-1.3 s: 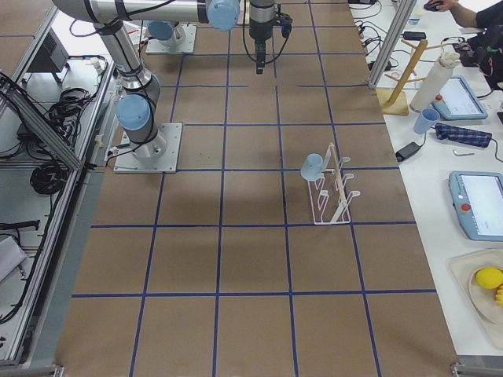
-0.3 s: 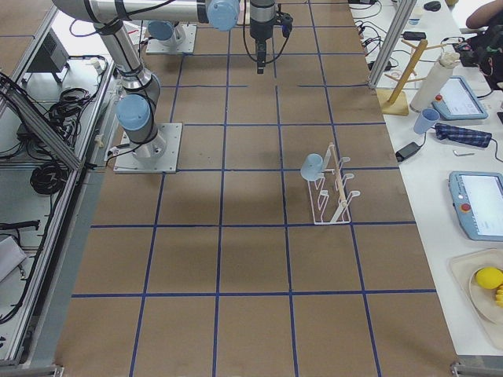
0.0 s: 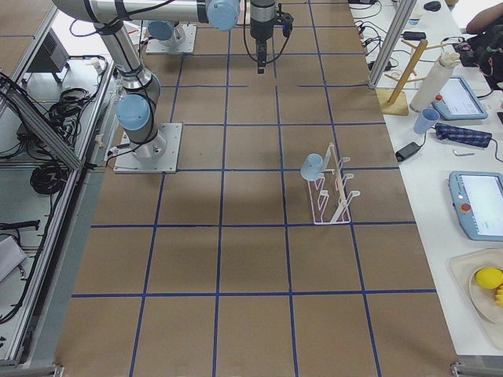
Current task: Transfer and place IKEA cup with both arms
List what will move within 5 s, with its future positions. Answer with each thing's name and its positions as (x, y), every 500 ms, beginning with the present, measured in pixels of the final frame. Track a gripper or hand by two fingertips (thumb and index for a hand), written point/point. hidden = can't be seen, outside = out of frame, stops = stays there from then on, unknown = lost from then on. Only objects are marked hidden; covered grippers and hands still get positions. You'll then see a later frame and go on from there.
human hand: outside outside outside outside outside (464, 6)/(461, 2) (454, 19)/(450, 15) (446, 30)/(442, 26) stops
robot's right gripper: (260, 58)/(261, 73) (262, 60)/(262, 76) (267, 71)/(265, 87) (280, 97)/(281, 115) (294, 126)/(299, 144) (302, 145)/(308, 164) (307, 151)/(313, 170) (308, 153)/(315, 171) (308, 153)/(315, 172) (309, 156)/(315, 173) (310, 158)/(315, 173)

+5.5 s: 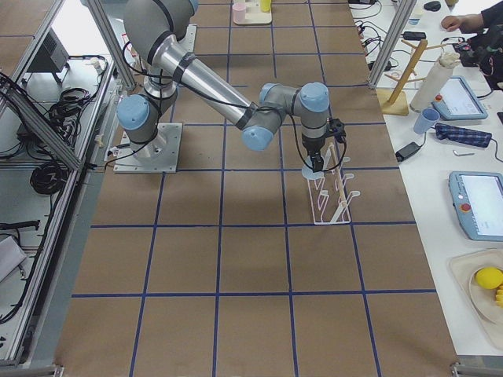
light blue cup: (313, 167) (313, 151) (313, 135) (313, 121) hidden hidden hidden hidden hidden hidden hidden
robot's left gripper: outside outside outside outside outside outside outside (286, 1)/outside (283, 13)/outside (279, 16)/outside (280, 13)/(287, 1)
robot's right gripper: (311, 158)/(316, 171) (317, 153)/(322, 167) (314, 138)/(320, 151) (309, 106)/(316, 119) (301, 59)/(306, 73) (293, 10)/(293, 28) outside/(291, 5) outside/(291, 8) outside/(286, 7) stops

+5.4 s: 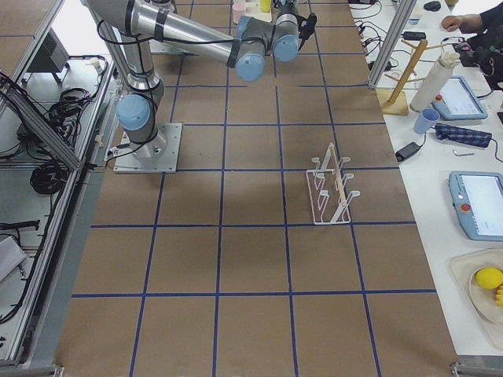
robot's left gripper: (282, 10)/outside (287, 5)/(288, 1) (288, 3)/(288, 3) (288, 3)/(288, 2) (290, 2)/(290, 1) (286, 15)/(286, 15) (273, 6)/(273, 6) outside (263, 4)/(263, 5) (264, 6)/(264, 7) (265, 8)/(265, 8)
robot's right gripper: outside/(285, 6) outside/(284, 7) outside/(284, 7) outside/(285, 11) (308, 4)/(296, 26) (302, 20)/(290, 43) (282, 37)/(272, 58) (264, 50)/(258, 67) (258, 52)/(254, 68) stops

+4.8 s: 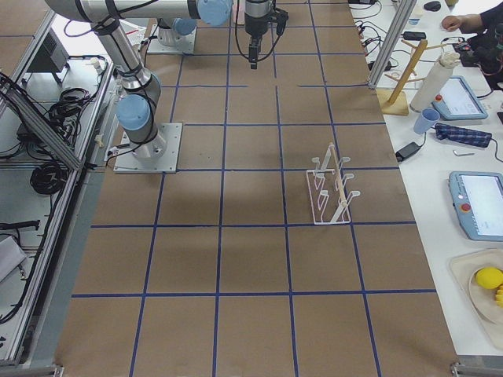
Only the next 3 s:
robot's left gripper: (265, 7)/(265, 8) (266, 8)/(266, 8) (267, 7)/(267, 9) outside/(269, 6) outside outside outside

